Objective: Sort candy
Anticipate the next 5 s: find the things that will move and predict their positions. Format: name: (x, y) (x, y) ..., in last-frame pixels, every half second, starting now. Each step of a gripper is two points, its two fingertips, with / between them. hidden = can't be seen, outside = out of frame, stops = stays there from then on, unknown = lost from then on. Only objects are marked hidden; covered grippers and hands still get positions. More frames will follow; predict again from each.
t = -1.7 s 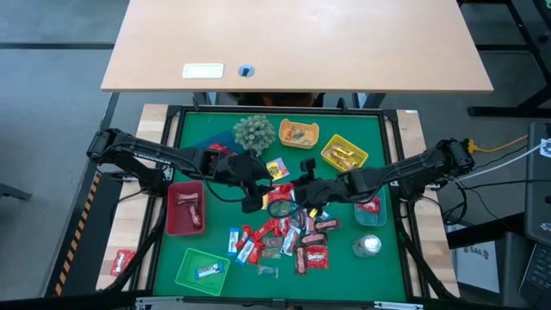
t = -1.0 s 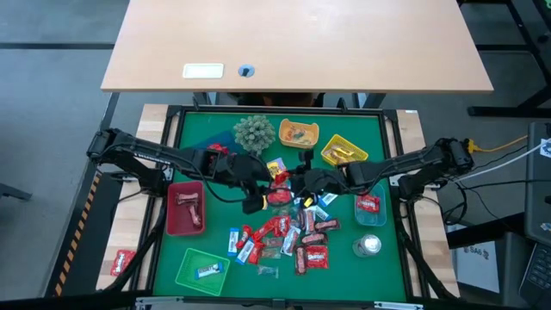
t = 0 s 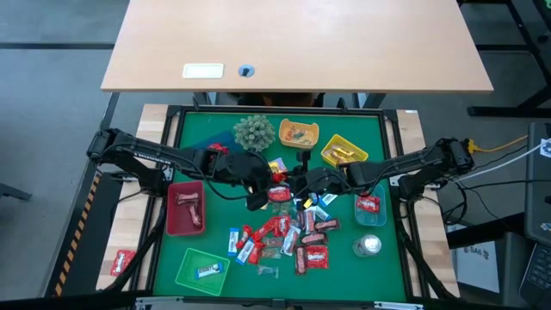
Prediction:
red wrapped candy: (279, 177) (278, 176) (257, 162) (232, 160) (226, 160) hidden hidden hidden hidden hidden hidden
robot's left gripper: (278, 180)/(279, 183) (277, 180)/(278, 181) (262, 165)/(262, 167) (219, 154)/(220, 156) (216, 151)/(219, 155) (226, 153)/(231, 158) (230, 157)/(234, 163) stops
robot's right gripper: (281, 176)/(281, 173) (281, 178)/(281, 172) (281, 180)/(282, 166) (285, 181)/(285, 168) (292, 182)/(292, 168) (304, 184)/(306, 172) (314, 186)/(321, 177) (313, 189)/(321, 182) (310, 195)/(318, 187) stops

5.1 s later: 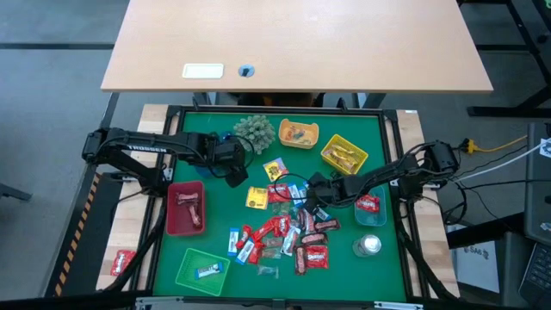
robot's left gripper: (233, 157)/(237, 163) (234, 157)/(238, 163) (230, 160)/(232, 166) (261, 177)/(262, 184) (283, 189)/(282, 198) (288, 189)/(286, 197) (291, 185)/(289, 193) (290, 189)/(289, 193) (289, 191)/(289, 192) (276, 212)/(276, 213) (227, 263)/(227, 264)
robot's right gripper: (312, 193)/(316, 189) (305, 194)/(308, 189) (310, 190)/(312, 185) (311, 184)/(313, 178) (295, 196)/(294, 190) (295, 198)/(295, 193) (294, 197)/(293, 191) (293, 195)/(292, 190) (292, 193)/(292, 187) (295, 197)/(295, 185) (305, 202)/(305, 189)

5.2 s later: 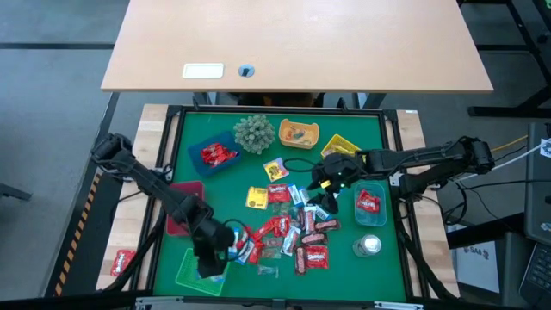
blue and white candy bar: (331, 196) (331, 196) (331, 196) (331, 196) (331, 196) (331, 196) hidden hidden (287, 202) (283, 205) (279, 208)
robot's left gripper: (210, 271)/(210, 272) (190, 261)/(193, 266) (217, 238)/(221, 243) (246, 217)/(249, 223) (258, 205)/(260, 212) (259, 203)/(261, 210) (260, 204)/(262, 211) (274, 209)/(274, 217) (280, 212)/(278, 220) (281, 206)/(279, 214) (282, 203)/(280, 211)
robot's right gripper: (308, 203)/(308, 190) (315, 203)/(314, 190) (327, 199)/(324, 185) (331, 202)/(327, 190) (335, 201)/(331, 189) (335, 203)/(332, 196) (335, 203)/(333, 197) (320, 205)/(317, 199) (298, 204)/(295, 197) (292, 212)/(290, 206) (288, 214)/(286, 209)

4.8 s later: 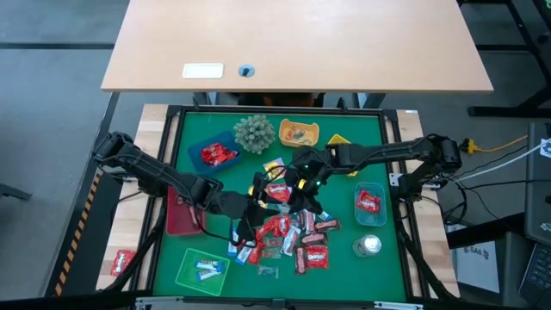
blue and white candy bar: (280, 208) (277, 208) (275, 208) (273, 213) (254, 233) (226, 255) (213, 263) (201, 270) stops
robot's left gripper: (282, 204)/(280, 212) (282, 204)/(280, 212) (281, 207)/(280, 209) (280, 209)/(280, 211) (253, 241)/(253, 242) (207, 271)/(208, 273) (195, 261)/(198, 266) (222, 236)/(227, 242) (239, 220)/(245, 225) (245, 229)/(250, 233) (245, 229)/(250, 234)
robot's right gripper: (290, 213)/(288, 207) (286, 214)/(283, 209) (284, 213)/(282, 208) (285, 214)/(281, 207) (291, 215)/(287, 203) (290, 200)/(288, 186) stops

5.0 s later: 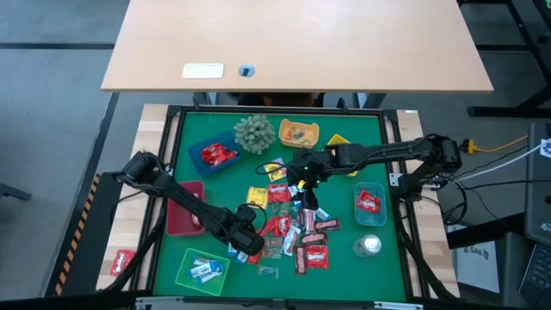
yellow and purple candy packet: (275, 170) (275, 170) (275, 170) (275, 170) (275, 170) (275, 170) (275, 170) (275, 170) (281, 169) (293, 168) (305, 167)
robot's left gripper: (245, 229)/(250, 234) (249, 229)/(249, 230) (253, 213)/(253, 213) (230, 166)/(230, 166) (215, 141)/(216, 141) (214, 139)/(215, 140) (213, 137)/(218, 142) stops
robot's right gripper: (291, 200)/(289, 187) (291, 200)/(290, 187) (295, 201)/(293, 188) (305, 200)/(305, 186) (304, 196)/(304, 183) (302, 195)/(302, 181) (284, 179)/(285, 164) (277, 180)/(278, 167) (280, 179)/(281, 168) (283, 175)/(283, 174) (307, 169)/(307, 168)

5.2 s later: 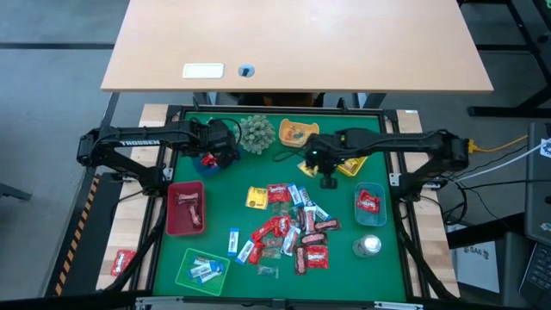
yellow and purple candy packet: (309, 166) (334, 157) (342, 153) stops
robot's right gripper: (317, 168)/(317, 167) (345, 157)/(345, 156) (351, 152)/(351, 150) (353, 156)/(354, 148) (358, 153)/(359, 143) (323, 172)/(322, 163) (300, 210)/(294, 201) (296, 221)/(290, 212) (296, 221)/(291, 212) (295, 218)/(294, 215) (298, 215)/(298, 214)

